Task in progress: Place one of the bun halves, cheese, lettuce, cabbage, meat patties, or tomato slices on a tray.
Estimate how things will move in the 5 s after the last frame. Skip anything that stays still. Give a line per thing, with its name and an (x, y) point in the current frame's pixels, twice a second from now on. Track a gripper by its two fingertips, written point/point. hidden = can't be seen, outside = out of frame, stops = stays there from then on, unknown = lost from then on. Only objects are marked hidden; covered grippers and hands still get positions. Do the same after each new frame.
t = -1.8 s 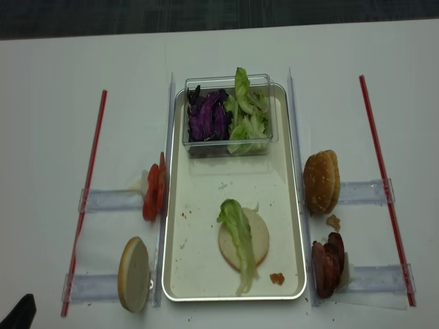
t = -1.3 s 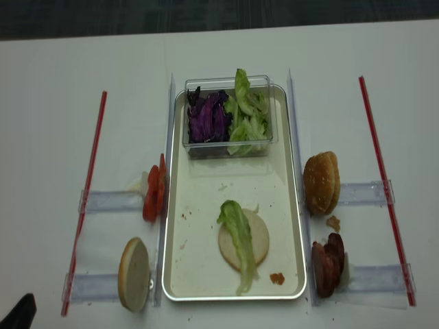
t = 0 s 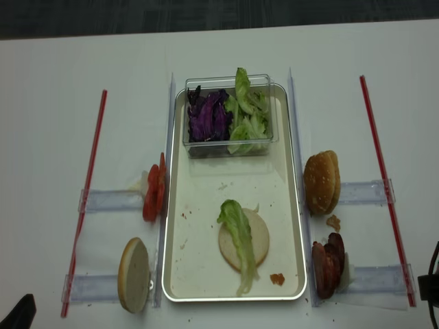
right gripper: outside outside (411, 237)/(433, 237) (375, 254)/(397, 252) (332, 270)/(355, 268) (311, 269)/(333, 267) (309, 264)/(329, 263) (309, 264)/(329, 263) (313, 265)/(326, 264) (316, 265)/(323, 265) (317, 263)/(322, 263)

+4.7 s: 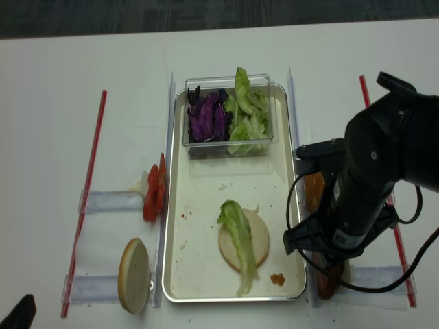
round reddish meat slice: (318, 266) (317, 265) (317, 264) (316, 262) (320, 260) (317, 253) (312, 248) (306, 244) (302, 235) (275, 233) (247, 236)
right gripper: (317, 265)/(322, 265) (316, 262)/(322, 262) (316, 260)/(321, 260) (316, 258)/(321, 258) (320, 256)/(326, 257) (318, 248)/(324, 249) (313, 244)/(318, 246) (308, 240)/(313, 242) (303, 229)/(308, 233) (277, 227)/(281, 232) (250, 229)/(254, 235)

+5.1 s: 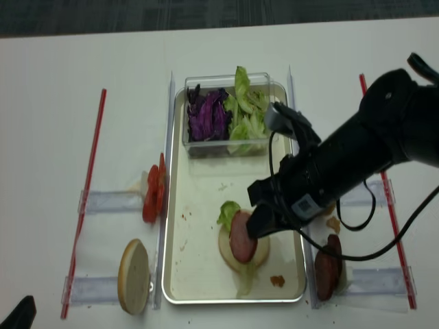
round reddish meat slice: (243, 236) (236, 232) (233, 232) (236, 229) (237, 231) (237, 235) stops
right gripper: (246, 230)/(250, 236) (241, 224)/(244, 231) (238, 224)/(241, 231) (240, 222)/(243, 228) (240, 223)/(244, 230) (239, 227)/(243, 234) (236, 229)/(255, 237) (240, 218)/(260, 225) (243, 222)/(263, 229) (249, 238)/(270, 243) (263, 239)/(284, 240)

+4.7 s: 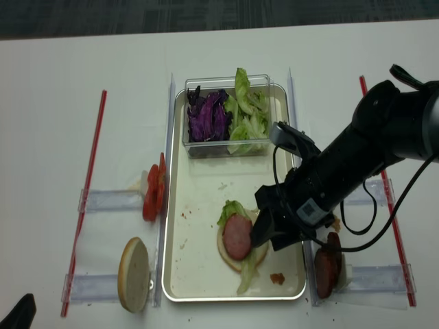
right gripper: (252, 246)/(274, 249) (271, 233)/(293, 233) (285, 209)/(308, 207) (300, 185)/(324, 181) (314, 171)/(338, 166) (331, 164)/(355, 158) (354, 153)/(378, 149) (375, 146)/(401, 143) (378, 134)/(404, 132) (390, 108)/(419, 107) (404, 147)/(433, 146)

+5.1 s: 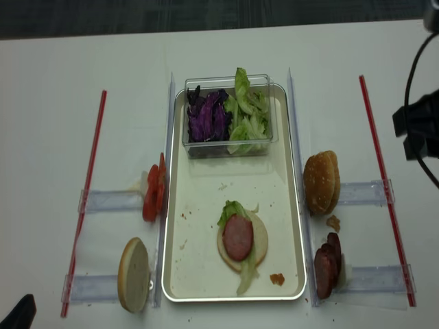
right gripper: (407, 160)/(436, 158) (420, 230)/(438, 234) outside outside outside outside outside outside outside outside outside

